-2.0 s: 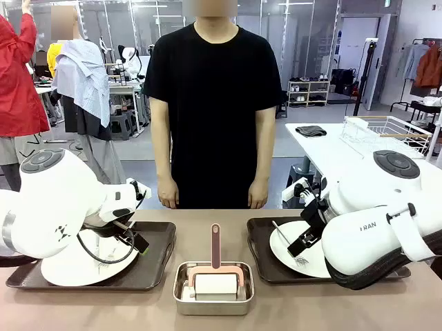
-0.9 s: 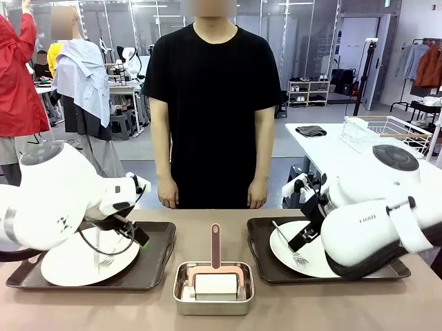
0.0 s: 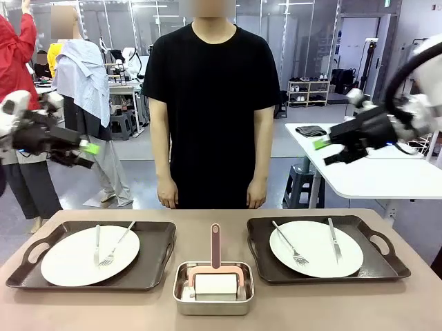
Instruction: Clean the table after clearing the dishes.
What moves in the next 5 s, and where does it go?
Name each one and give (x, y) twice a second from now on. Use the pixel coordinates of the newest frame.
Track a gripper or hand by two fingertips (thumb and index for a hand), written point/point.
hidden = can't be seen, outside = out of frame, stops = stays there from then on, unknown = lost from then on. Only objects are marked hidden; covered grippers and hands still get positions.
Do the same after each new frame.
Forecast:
dark brown tray: (326, 250) (326, 250) (326, 250) (326, 250) (326, 250) (326, 250) (318, 238) (299, 210) (309, 179) (320, 157) (328, 149)
white plate: (316, 249) (316, 249) (316, 249) (316, 249) (316, 249) (316, 249) (311, 237) (299, 207) (308, 177) (318, 156) (325, 148)
silver fork: (290, 245) (290, 245) (290, 245) (290, 245) (290, 245) (290, 245) (288, 235) (282, 210) (301, 182) hidden hidden
silver table knife: (335, 243) (335, 243) (335, 243) (335, 243) (335, 243) (335, 243) (327, 231) (307, 201) (311, 172) hidden hidden
hand on the left: (178, 203)/(173, 208) (175, 203)/(171, 208) (174, 204)/(170, 209) (173, 205)/(168, 210) (214, 205)/(212, 213) (245, 218)/(241, 225) (251, 224)/(244, 229) (245, 209)/(242, 216) (279, 186)/(273, 192) (300, 162)/(295, 167) outside
hand on the right: (248, 204)/(251, 208) (246, 204)/(249, 208) (242, 204)/(246, 209) (238, 204)/(242, 209) (295, 200)/(303, 209) (354, 214)/(364, 217) (346, 216)/(356, 214) (307, 184)/(316, 181) (295, 159)/(301, 157) (296, 141)/(301, 139) outside
robot's left gripper: (99, 153)/(94, 164) (39, 175)/(38, 193) outside outside stops
robot's right gripper: (323, 162)/(313, 147) (403, 187)/(399, 162) outside outside outside outside outside outside (420, 159)/(411, 136) (316, 166)/(303, 156) (279, 189)/(265, 192)

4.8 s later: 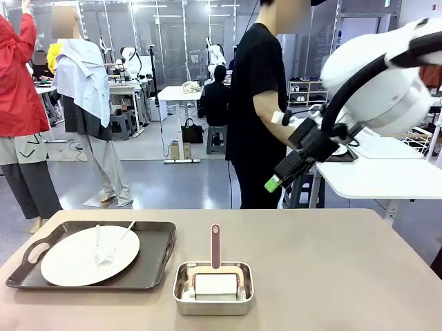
pink lint roller: (215, 270) (215, 270) (215, 270) (215, 270) (215, 270) (215, 270) (215, 270) (215, 269) (215, 269) (221, 243) (258, 218)
silver fork: hidden hidden hidden (327, 148) (327, 148) hidden hidden hidden (319, 97) hidden hidden
hand on the left: outside outside outside (329, 142)/(325, 146) (329, 142)/(323, 148) outside outside outside (320, 97)/(323, 101) outside outside
robot's right gripper: (284, 185)/(271, 185) (282, 188)/(269, 191) (279, 190)/(266, 193) (237, 210)/(230, 217) (223, 221)/(219, 227) (215, 237)/(214, 240) (219, 248)/(219, 250) (215, 248)/(215, 249) (214, 248)/(214, 249) (218, 226)/(217, 226) (268, 190)/(263, 189)

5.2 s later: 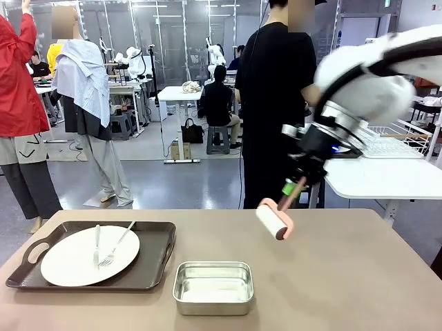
pink lint roller: (280, 212) (296, 214) (292, 220) (284, 232) (281, 242) (301, 244) (321, 245) (349, 246) (383, 246) (389, 245) (394, 240)
silver table knife: hidden (328, 143) (328, 143) (331, 140) (330, 120) (329, 115) (328, 109) (327, 105) (327, 101) (360, 90) (359, 107)
dark gray cloth: hidden hidden hidden (314, 116) (312, 107) (317, 106) (322, 105) (321, 103) (314, 102) hidden hidden
hand on the left: outside (326, 137)/(321, 142) (324, 139)/(319, 144) (325, 135)/(323, 140) (328, 116)/(326, 121) (326, 111)/(324, 116) (323, 106)/(322, 112) (323, 103)/(323, 108) (325, 100)/(327, 105) (355, 94)/(356, 99) (359, 98)/(357, 104)
robot's right gripper: (295, 196)/(290, 194) (313, 204)/(308, 199) (314, 208)/(309, 204) (299, 225)/(295, 220) (291, 234)/(287, 230) (296, 237)/(292, 232) (334, 236)/(330, 231) (364, 233)/(359, 230) (395, 229)/(388, 227) (402, 227)/(394, 226) (410, 214)/(402, 214)

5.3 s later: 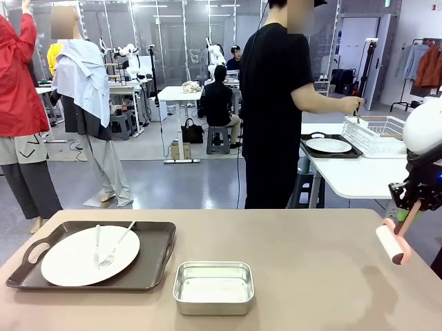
pink lint roller: (396, 237) (396, 237) (396, 237) (376, 219) (304, 188) (237, 213) (223, 227) (223, 234) (218, 254) (213, 261) (214, 267)
white plate: (329, 146) (329, 146) (329, 143) (329, 131) (340, 130) hidden hidden hidden hidden hidden hidden
dark gray cloth: hidden hidden (316, 114) (332, 114) hidden hidden hidden hidden hidden hidden hidden
hand on the left: (361, 100)/(358, 108) (340, 147)/(336, 153) (338, 143)/(334, 151) (327, 129)/(323, 136) outside outside outside outside outside outside outside
robot's right gripper: (410, 218)/(402, 217) (409, 219)/(401, 218) (409, 218)/(401, 217) (399, 210)/(392, 210) (309, 162)/(304, 165) (237, 191)/(235, 195) (225, 210)/(224, 216) (226, 214)/(224, 219) (217, 233)/(216, 239) (212, 242)/(211, 247) (212, 247)/(211, 252)

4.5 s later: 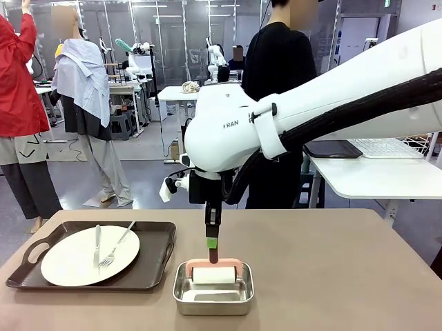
hand on the left: outside outside outside outside (293, 172)/(287, 178) (291, 162)/(286, 168) (298, 160)/(292, 165) (288, 162)/(282, 167) (248, 172)/(243, 178) (197, 184)/(193, 190) (189, 187)/(187, 194)
hand on the right: outside outside outside outside outside outside outside outside outside (266, 173)/(269, 178) (259, 185)/(261, 190)
robot's right gripper: (212, 242)/(211, 247) (212, 247)/(211, 252) (213, 239)/(211, 253) (213, 227)/(211, 244) (215, 212)/(212, 233) (216, 211)/(213, 232) (216, 211)/(213, 232) (217, 210)/(213, 231) (259, 170)/(252, 172) (362, 178)/(368, 159) outside

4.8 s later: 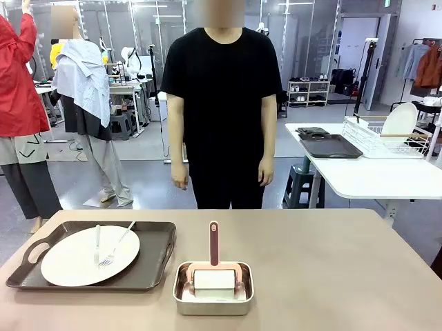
dark brown tray: (95, 256) (95, 256) (95, 256) (95, 256) (96, 253) (129, 228) (200, 189) (275, 154) (308, 139) (323, 137) (330, 142)
white plate: (90, 256) (90, 256) (90, 256) (90, 256) (92, 253) (124, 227) (196, 189) (278, 154) (308, 138) (322, 136) (328, 141)
silver fork: (117, 246) (117, 246) (117, 246) (117, 246) (118, 242) (144, 216) (207, 180) (279, 150) (304, 134) hidden hidden
silver table knife: (97, 249) (97, 249) (97, 249) (97, 249) (99, 246) (127, 221) (194, 187) (272, 154) hidden hidden hidden
hand on the left: (187, 183)/(185, 190) (191, 193)/(189, 200) (172, 198)/(169, 205) (90, 214)/(80, 219) (38, 239)/(28, 245) (68, 223)/(60, 229) (156, 193)/(148, 199) (274, 164)/(266, 170) (323, 148)/(316, 154) (338, 144)/(332, 150) (339, 143)/(335, 150)
hand on the right: (260, 181)/(262, 185) (259, 193)/(261, 197) (244, 201)/(246, 207) (195, 217)/(200, 225) (169, 238)/(177, 245) (191, 212)/(198, 215) (235, 173)/(241, 174) (271, 139)/(278, 137) (286, 124)/(291, 123) outside outside
robot's left gripper: outside outside outside outside outside outside (11, 117)/outside (98, 128)/(91, 124) (168, 179)/(168, 165) (179, 204)/(181, 188) (180, 199)/(182, 183)

